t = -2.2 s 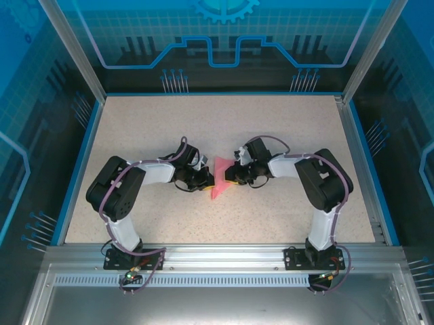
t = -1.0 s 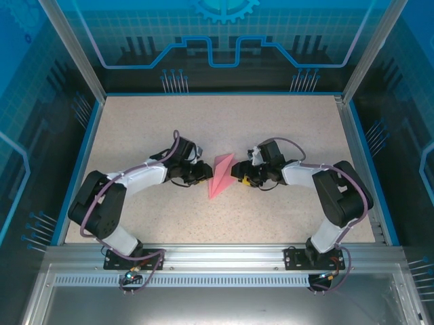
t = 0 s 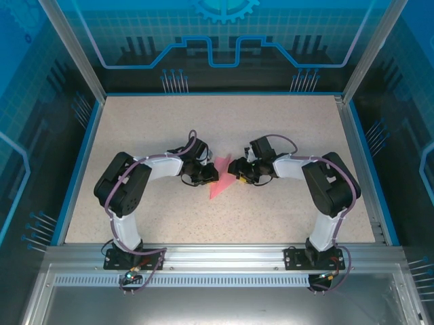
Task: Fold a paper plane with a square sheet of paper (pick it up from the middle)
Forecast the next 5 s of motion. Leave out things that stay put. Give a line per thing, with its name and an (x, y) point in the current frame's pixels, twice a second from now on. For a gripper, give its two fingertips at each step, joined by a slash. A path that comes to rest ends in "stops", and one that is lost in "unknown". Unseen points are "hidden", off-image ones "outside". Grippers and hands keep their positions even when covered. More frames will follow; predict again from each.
pink folded paper: (222, 174) (222, 174) (221, 174) (220, 174) (220, 174) (218, 172) (234, 157) (238, 169) (237, 183) (235, 176) (235, 178)
robot's left gripper: (215, 181)/(217, 180) (215, 181)/(218, 180) (213, 180)/(216, 179) (213, 180)/(216, 179) (213, 180)/(216, 179) (213, 179)/(217, 178) (196, 169)/(201, 167) (179, 174)/(185, 171) (172, 177)/(180, 173) (186, 183)/(193, 178) (191, 180)/(198, 176)
robot's right gripper: (228, 173)/(236, 178) (224, 172)/(232, 177) (228, 174)/(237, 179) (223, 175)/(232, 181) (219, 170)/(226, 175) (220, 169)/(221, 170) (230, 160)/(230, 160) (244, 163)/(245, 162) (215, 185)/(230, 178) (233, 176)/(247, 177) (228, 188)/(245, 182)

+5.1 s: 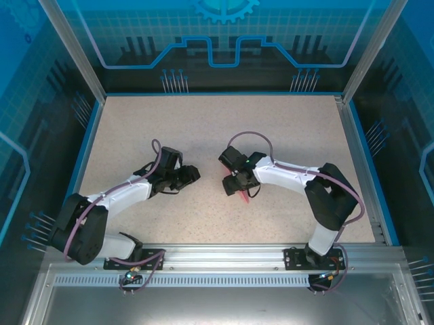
pink folded paper: (235, 178) (240, 168) (236, 170) (226, 176) (221, 175) (221, 175) (226, 175) stops
robot's left gripper: (190, 180)/(198, 176) (189, 180)/(197, 176) (181, 176)/(189, 171) (172, 174)/(181, 169) (179, 177)/(187, 172) (193, 181)/(201, 176) (206, 179)/(215, 173) (215, 179)/(223, 173) (223, 173)/(224, 173) stops
robot's right gripper: (231, 188)/(247, 182) (242, 185)/(245, 183) (240, 176)/(243, 174) (215, 192)/(227, 187) (222, 174)/(225, 174) (224, 184)/(226, 184) (229, 184)/(232, 185) (230, 183)/(232, 184) (230, 182)/(233, 184) (226, 182)/(234, 179) (227, 195)/(236, 188)

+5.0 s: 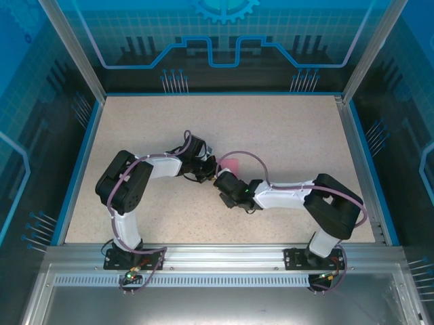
robot's left gripper: (222, 175)/(222, 175) (222, 175)/(222, 175) (221, 175)/(223, 173) (211, 165)/(219, 159) (214, 166)/(219, 163) (227, 175)/(231, 172) (229, 174)/(233, 172) (228, 174)/(232, 172) (228, 174)/(232, 172) (228, 173)/(233, 170) (230, 170)/(236, 167)
robot's right gripper: (227, 195)/(236, 188) (229, 190)/(234, 186) (231, 188)/(233, 188) (234, 192)/(235, 192) (234, 189)/(234, 189) stops

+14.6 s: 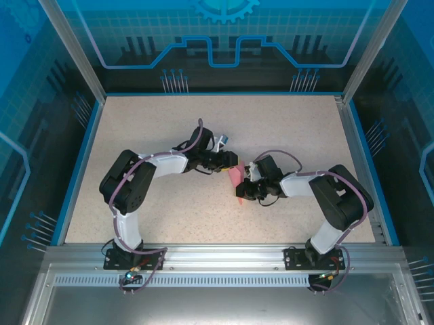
robot's left gripper: (233, 166)/(239, 164) (234, 172)/(240, 170) (230, 165)/(236, 162) (223, 159)/(229, 156) (237, 163)/(242, 161) (233, 174)/(239, 171) (233, 174)/(238, 171) stops
robot's right gripper: (236, 195)/(237, 195) (236, 195)/(237, 195) (236, 195)/(237, 196) (236, 196)/(237, 196) (235, 195)/(236, 196) (235, 195)/(236, 195) (236, 190)/(238, 190) (235, 195)/(236, 196) (236, 197)/(237, 198) (238, 203)/(239, 203) (243, 208)/(244, 209)

